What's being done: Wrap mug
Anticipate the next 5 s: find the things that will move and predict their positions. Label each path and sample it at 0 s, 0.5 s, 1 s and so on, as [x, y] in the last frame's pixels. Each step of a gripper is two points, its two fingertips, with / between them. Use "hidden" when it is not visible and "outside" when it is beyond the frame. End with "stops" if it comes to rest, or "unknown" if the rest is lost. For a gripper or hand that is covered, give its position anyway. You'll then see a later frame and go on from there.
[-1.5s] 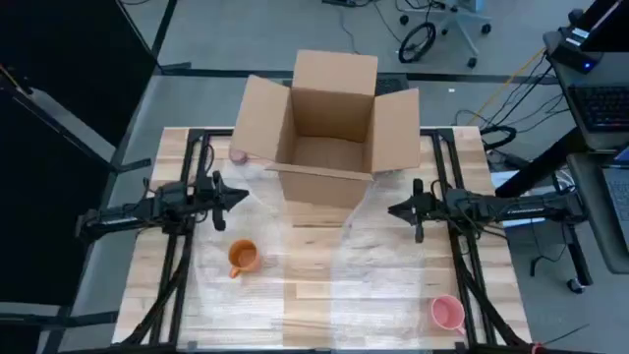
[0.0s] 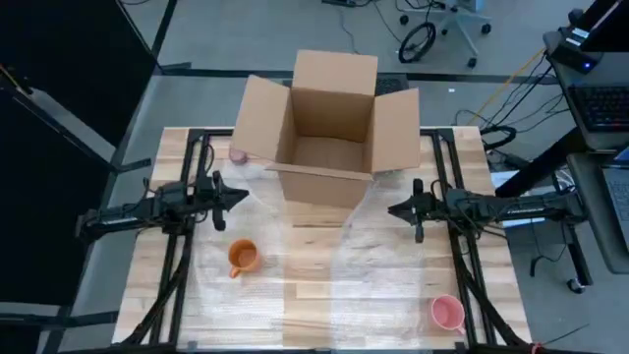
right gripper: [388, 208]/[388, 211] [388, 208]/[388, 211] [388, 208]/[388, 211] [388, 208]/[388, 211] [388, 206]/[388, 209] [390, 199]/[390, 202] [392, 195]/[392, 198] [391, 195]/[391, 198] [390, 196]/[390, 199] [390, 196]/[390, 199] [394, 193]/[396, 203]

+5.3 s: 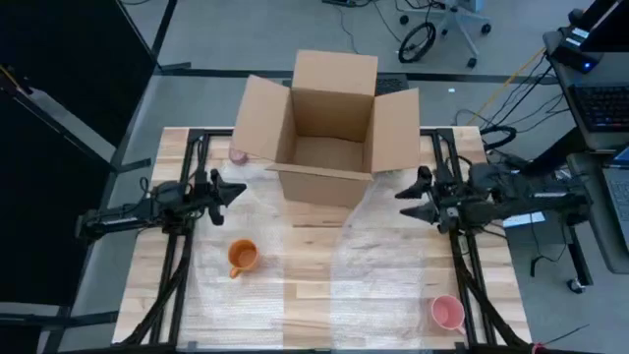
pink mug: [447, 314] [447, 314] [447, 314] [447, 314] [447, 314] [431, 301] [403, 280] [386, 264] [385, 254] stops
right gripper: [395, 197]/[399, 211] [414, 245]/[415, 260] [440, 284]/[444, 300] [448, 305]/[452, 322] [442, 310]/[445, 321] [423, 299]/[426, 305] [397, 278]/[400, 284] [380, 262]/[383, 268] [377, 253]/[380, 260] [384, 251]/[388, 263] [385, 297]/[384, 315]

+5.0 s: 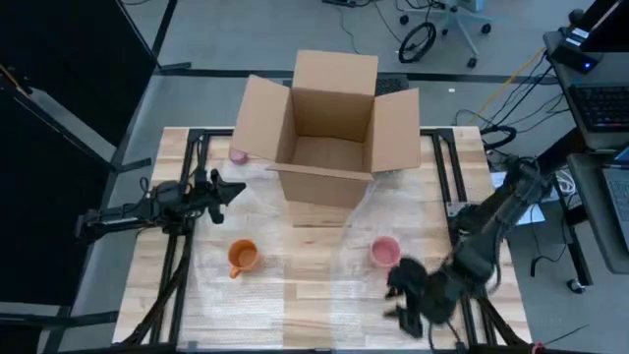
bubble wrap sheet: [380, 262] [380, 262] [380, 262] [380, 262] [382, 256] [388, 240] [388, 231] stops
right gripper: [385, 297]/[384, 315] [374, 339]/[380, 352] [370, 342]/[376, 352] [372, 345]/[374, 348] [377, 335]/[379, 337] [383, 276]/[385, 278] [380, 245]/[382, 247] [380, 235]/[382, 237] [382, 229]/[384, 231] [385, 219]/[387, 221] [388, 209]/[390, 211]

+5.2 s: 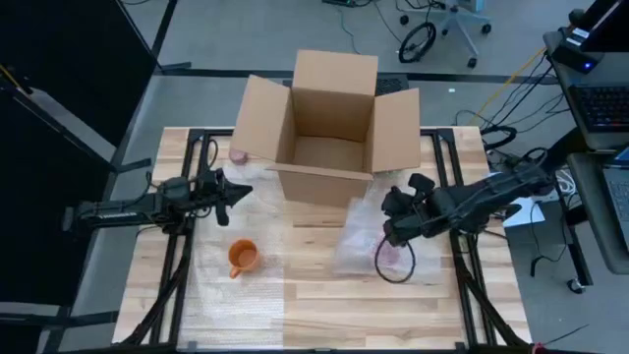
right gripper: [389, 205]/[391, 206] [384, 199]/[387, 209] [383, 212]/[389, 231] [382, 239]/[387, 256] [381, 243]/[385, 255] [381, 246]/[384, 253] [380, 247]/[383, 254] [377, 244]/[383, 256] [378, 242]/[383, 255] [379, 246]/[383, 254] [381, 250]/[383, 254]

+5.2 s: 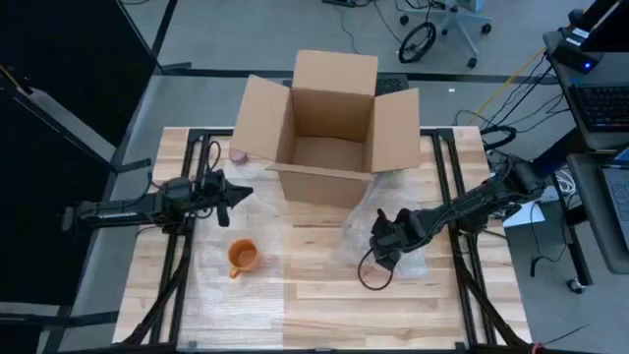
open cardboard box: [327, 130] [327, 130] [327, 130] [327, 130] [327, 130] [327, 130] [327, 130] [327, 130] [329, 133] [334, 139] [339, 142]
left gripper: [253, 189]/[253, 191] [253, 189]/[253, 191] [253, 189]/[253, 191] [253, 188]/[253, 190] [253, 187]/[253, 190] [253, 187]/[253, 190] [257, 188]/[257, 191] [277, 201]/[277, 203] [317, 227]/[317, 229] [347, 241]/[347, 244] [361, 245]/[361, 249]

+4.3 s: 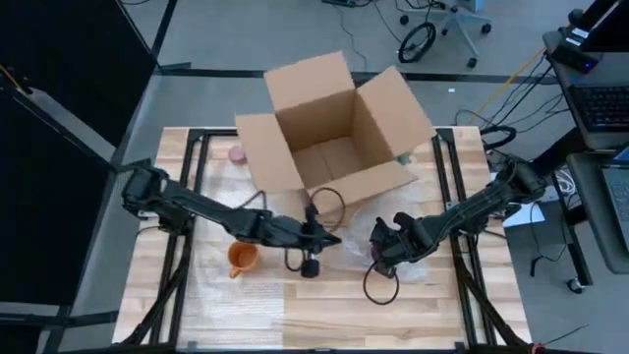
open cardboard box: [332, 138] [337, 141] [342, 145] [342, 143] [343, 142] [339, 139] [347, 131] stops
left gripper: [342, 239]/[342, 242] [356, 243]/[355, 247] [370, 248]/[369, 253] [356, 244]/[352, 254] [343, 239]/[336, 256] [329, 235]/[318, 257] [319, 215]/[310, 242] [321, 234]/[313, 262] [341, 235]/[334, 261] [360, 237]/[354, 260] [379, 238]/[375, 259]

